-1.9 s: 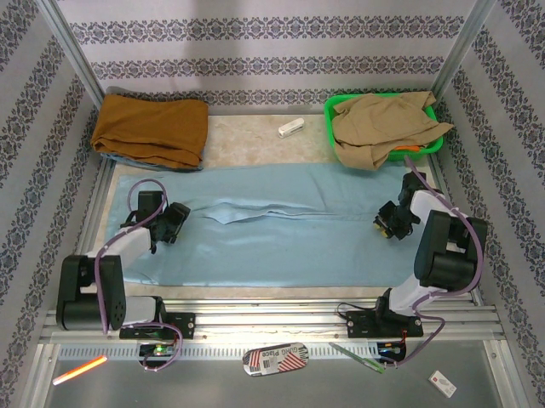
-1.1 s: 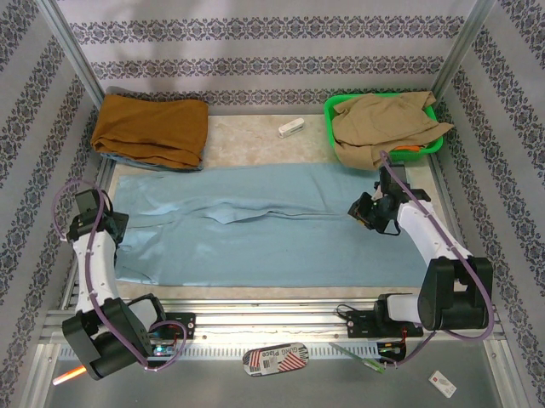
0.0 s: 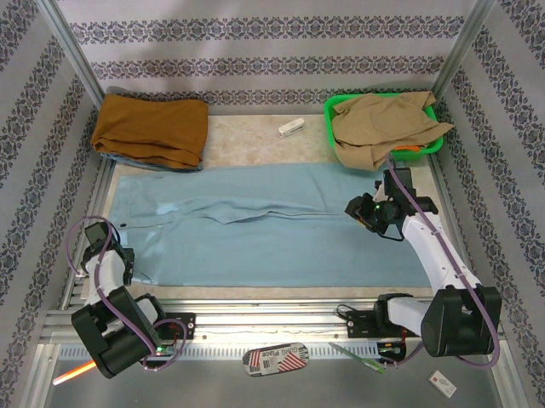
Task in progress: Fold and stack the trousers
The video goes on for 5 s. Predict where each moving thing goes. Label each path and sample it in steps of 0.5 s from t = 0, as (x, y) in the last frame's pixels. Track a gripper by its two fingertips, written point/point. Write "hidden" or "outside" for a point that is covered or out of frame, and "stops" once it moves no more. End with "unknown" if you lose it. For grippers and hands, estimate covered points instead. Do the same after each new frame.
light blue trousers: (269, 226) (270, 226) (271, 225) (272, 225) (272, 225) (273, 222) (271, 218) (269, 218) (267, 217) (261, 212) (257, 209)
robot's left gripper: (124, 278)/(125, 264) (127, 259)/(127, 259) (132, 244)/(132, 244) (135, 240)/(135, 240) (132, 234)/(132, 234) (130, 229)/(130, 229) (115, 207)/(115, 207) (111, 210)/(111, 210) (116, 213)/(116, 213) (118, 198)/(118, 198) (118, 186)/(118, 186)
robot's right gripper: (348, 212)/(357, 219) (349, 214)/(357, 221) (348, 221)/(355, 230) (334, 275)/(344, 287) (335, 277)/(343, 288) (343, 275)/(343, 275) (353, 245)/(353, 245) (371, 261)/(372, 261) (360, 223)/(360, 223) (348, 186)/(348, 186) (341, 170)/(342, 170)

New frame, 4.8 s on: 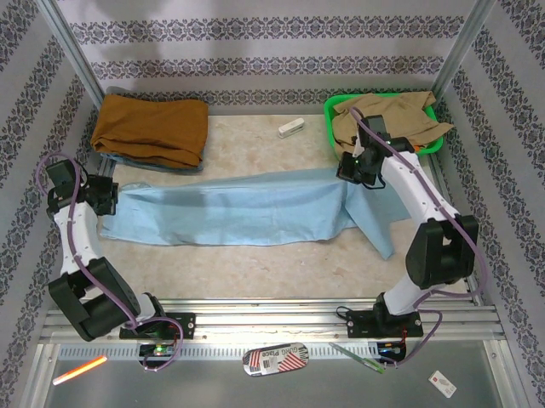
light blue trousers: (257, 210) (256, 209) (257, 207) (258, 207) (258, 210) (257, 212) (256, 215) (250, 215) (243, 215) (238, 215) (238, 215)
robot's left gripper: (116, 189)/(116, 189) (121, 185)/(121, 185) (128, 192)/(128, 188) (127, 181)/(131, 157) (192, 228)/(202, 215) (168, 232)/(176, 218) (197, 232)/(209, 222) (210, 229)/(220, 219) (172, 233)/(180, 221) stops
robot's right gripper: (344, 177)/(344, 177) (338, 170)/(338, 171) (334, 170)/(339, 171) (338, 163)/(349, 166) (285, 200)/(295, 200) (285, 234)/(294, 234) (337, 208)/(351, 213) (365, 224)/(377, 234) (366, 227)/(378, 238) (361, 243)/(371, 253) (365, 243)/(368, 246)

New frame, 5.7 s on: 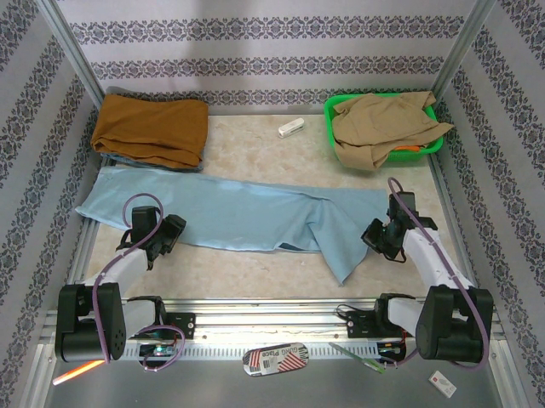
light blue trousers: (238, 215) (236, 213) (235, 210) (235, 210) (234, 211) (234, 211) (232, 212) (232, 212) (232, 212) (221, 211) (218, 210)
robot's left gripper: (175, 236)/(182, 224) (175, 236)/(182, 224) (176, 238)/(183, 226) (177, 241)/(185, 228) (183, 229)/(192, 217) (208, 204)/(218, 194) (207, 201)/(216, 191) (196, 206)/(207, 195) (246, 213)/(259, 207) (219, 210)/(231, 202) (214, 210)/(226, 202)
robot's right gripper: (368, 242)/(368, 242) (396, 191)/(396, 191) (392, 182)/(392, 182) (395, 177)/(404, 184) (374, 203)/(375, 203) (363, 199)/(363, 199) (380, 205)/(381, 207) (380, 197)/(385, 202) (369, 201)/(378, 209) (351, 203)/(366, 211) (345, 214)/(362, 222)

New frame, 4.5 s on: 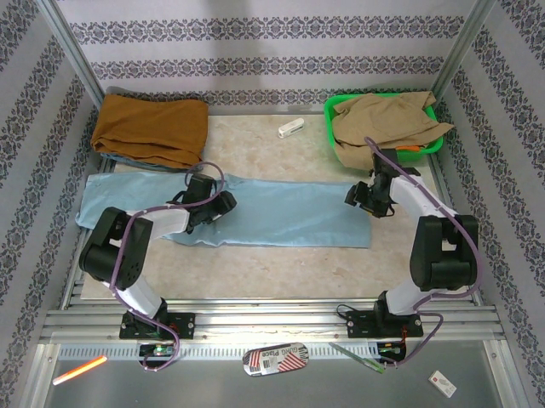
light blue trousers: (221, 211) (218, 210) (217, 210) (226, 213) (246, 217) (240, 218) (231, 217) (226, 218) stops
robot's left gripper: (220, 210)/(232, 202) (214, 210)/(226, 202) (215, 210)/(227, 202) (240, 218)/(253, 212) (290, 221)/(305, 216) (215, 203)/(231, 192) (194, 235)/(210, 224) (195, 233)/(211, 223) (196, 234)/(213, 223) (219, 205)/(235, 202) (264, 208)/(279, 215)
robot's right gripper: (351, 203)/(366, 211) (345, 214)/(362, 222) (348, 217)/(348, 217) (367, 196)/(367, 196) (369, 187)/(369, 187) (319, 194)/(320, 194) (272, 202)/(272, 202) (249, 208)/(249, 208) (227, 214)/(241, 217) (286, 192)/(293, 195) (314, 224)/(320, 228)

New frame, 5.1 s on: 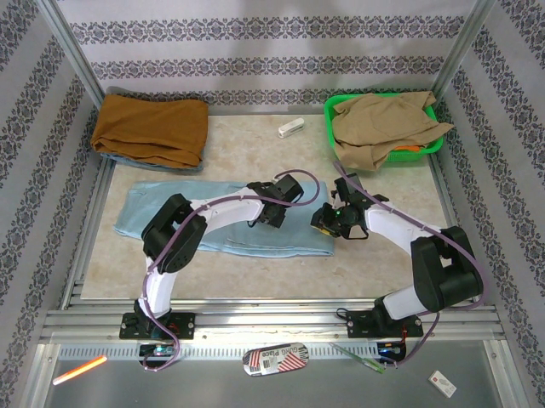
light blue trousers: (225, 218) (225, 218) (221, 212) (221, 212) (221, 212) (224, 213) (247, 223) (251, 229) (251, 229) (271, 223) (284, 218)
robot's left gripper: (262, 210)/(273, 216) (257, 204)/(257, 204) (228, 179)/(230, 180) (205, 181)/(222, 183) (202, 196)/(214, 196) (220, 224)/(226, 223) (252, 234)/(255, 234) (230, 228)/(248, 227) (193, 218)/(211, 212) (177, 223)/(196, 213) (182, 242)/(198, 234)
robot's right gripper: (313, 225)/(320, 229) (313, 223)/(319, 227) (313, 227)/(322, 232) (313, 225)/(324, 231) (315, 223)/(321, 226) (311, 228)/(312, 228) (341, 235)/(344, 237) (347, 221)/(363, 232) (346, 232)/(346, 232) (371, 209)/(371, 209) (352, 187)/(352, 187)

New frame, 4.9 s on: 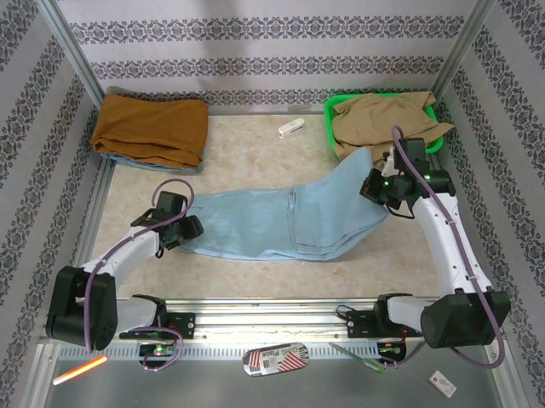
light blue trousers: (286, 218) (276, 219) (266, 221) (260, 225) (255, 229) (252, 229) (250, 229) stops
robot's left gripper: (179, 237)/(196, 229) (198, 243)/(211, 237) (200, 246)/(215, 239) (199, 257)/(200, 257) (200, 258)/(200, 258) (201, 257)/(201, 257) (197, 259)/(200, 257) (181, 243)/(188, 238) (218, 237)/(222, 235) (200, 256)/(203, 254) (194, 233)/(200, 229)
robot's right gripper: (364, 192)/(364, 192) (298, 188)/(298, 188) (259, 203)/(260, 203) (237, 220)/(237, 220) (221, 227)/(221, 227) (211, 230)/(211, 230) (197, 238)/(208, 242) (238, 200)/(246, 205) (289, 247)/(289, 247) (285, 246)/(285, 246) (303, 219)/(303, 219)

